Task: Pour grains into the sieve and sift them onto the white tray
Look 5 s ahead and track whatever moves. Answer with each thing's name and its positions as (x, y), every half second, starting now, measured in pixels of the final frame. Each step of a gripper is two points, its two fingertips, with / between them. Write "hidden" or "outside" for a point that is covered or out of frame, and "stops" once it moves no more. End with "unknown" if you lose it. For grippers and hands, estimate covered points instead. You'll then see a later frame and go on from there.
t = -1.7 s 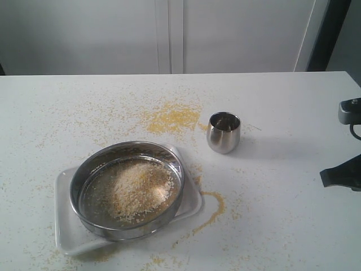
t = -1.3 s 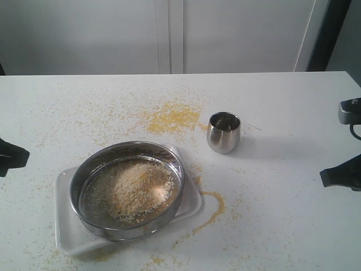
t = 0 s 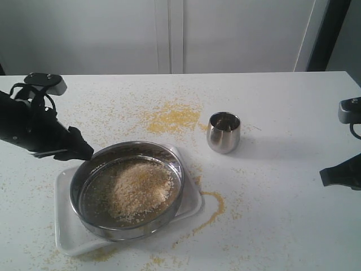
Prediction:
round metal sieve: (127, 190) (127, 190) (127, 190) (127, 190) (127, 190) (127, 190) (124, 187) (108, 174) (109, 174) (108, 177) (110, 181)
robot's left gripper: (67, 147)/(93, 150) (79, 152)/(102, 157) (89, 156)/(111, 164) (91, 152)/(112, 161) (92, 150)/(108, 158) (92, 154)/(107, 161) (101, 161)/(106, 163) (80, 147)/(85, 147) (69, 144)/(74, 145) (78, 146)/(83, 148) (78, 144)/(83, 145)

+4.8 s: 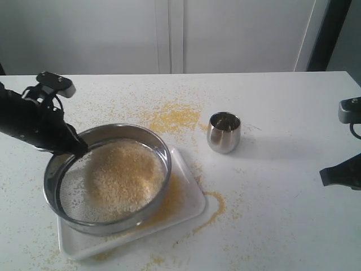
round metal sieve: (108, 179) (113, 185) (105, 186) (118, 183) (108, 201) (103, 200) (108, 184) (117, 165) (111, 177) (108, 162) (119, 170)
robot's left gripper: (82, 144)/(87, 146) (88, 145)/(92, 147) (85, 149)/(89, 151) (91, 149)/(96, 151) (78, 143)/(83, 145) (78, 153)/(83, 155) (79, 143)/(84, 144) (83, 146)/(88, 146) (78, 140)/(84, 141) (77, 144)/(83, 145) (88, 138)/(93, 140)
robot's right gripper: (353, 181)/(353, 181) (353, 181)/(353, 181) (353, 181)/(353, 181) (353, 181)/(353, 181) (353, 179)/(353, 179) (352, 177)/(352, 177) (352, 177)/(352, 177) (352, 176)/(352, 176) (351, 175)/(351, 175) stops

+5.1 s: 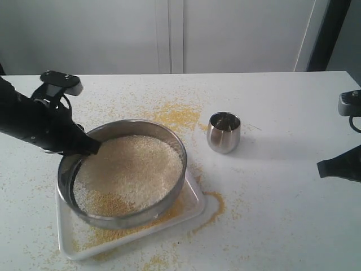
round metal sieve: (122, 174) (105, 173) (106, 181) (108, 186) (109, 188) (106, 171) (102, 164) (99, 160) (101, 158) (96, 188) (86, 199)
robot's left gripper: (86, 143)/(91, 143) (68, 145)/(74, 146) (70, 154)/(75, 154) (85, 142)/(90, 144) (74, 143)/(79, 144) (68, 138)/(73, 139) (78, 153)/(82, 156) (75, 146)/(79, 148) (71, 126)/(77, 127) (81, 135)/(85, 138) (66, 144)/(71, 145)
robot's right gripper: (350, 172)/(350, 172) (350, 171)/(350, 171) (349, 171)/(349, 171) (349, 171)/(349, 171) (349, 168)/(349, 168) (348, 167)/(348, 167) stops

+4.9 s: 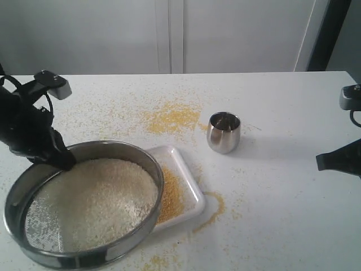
round metal sieve: (84, 205) (93, 174) (94, 191) (97, 203) (100, 178) (100, 167) (106, 177) (108, 190) (94, 186) (92, 172) (87, 181)
robot's left gripper: (69, 158)/(73, 160) (67, 139)/(71, 140) (75, 144)/(79, 147) (75, 154)/(79, 157) (72, 138)/(78, 139) (66, 131)/(71, 133) (65, 135)/(71, 136) (59, 140)/(64, 140) (71, 160)/(76, 161) (81, 138)/(86, 140) (61, 146)/(66, 147)

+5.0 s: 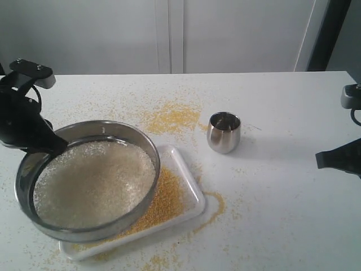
round metal sieve: (87, 181) (85, 181) (70, 172) (62, 177) (89, 193) (81, 195) (75, 158) (86, 133) (94, 118) (98, 124) (100, 124)
robot's left gripper: (61, 146)/(66, 147) (69, 146)/(74, 147) (62, 149)/(67, 150) (32, 160)/(38, 162) (32, 143)/(38, 143) (56, 150)/(61, 151) (38, 132)/(44, 133) (54, 97)/(59, 97) (60, 103)/(64, 103) (64, 113)/(69, 113) (66, 116)/(70, 116)

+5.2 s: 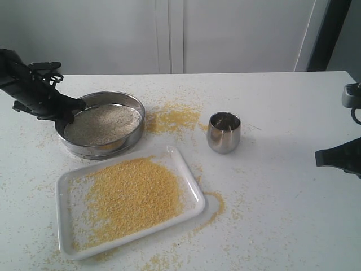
robot's left gripper: (62, 117)/(75, 116) (51, 115)/(83, 111) (48, 104)/(50, 104) (17, 119)/(20, 119) outside outside outside outside outside outside outside

